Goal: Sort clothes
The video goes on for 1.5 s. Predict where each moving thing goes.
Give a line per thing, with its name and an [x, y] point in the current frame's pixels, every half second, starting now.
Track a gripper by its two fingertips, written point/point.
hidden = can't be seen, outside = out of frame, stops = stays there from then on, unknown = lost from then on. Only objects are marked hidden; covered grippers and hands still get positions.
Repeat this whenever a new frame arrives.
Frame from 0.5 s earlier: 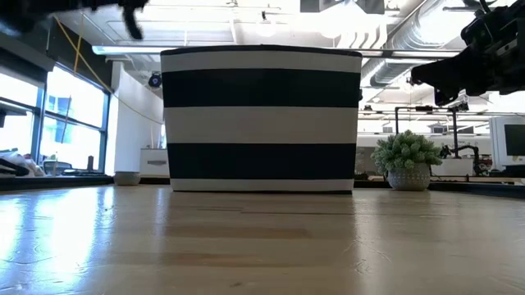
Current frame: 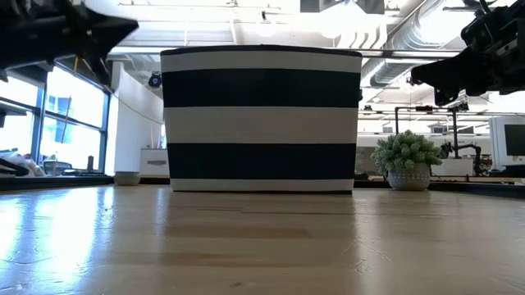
robot's left gripper: [138, 20]/[138, 20] [137, 71]/[137, 71] stops

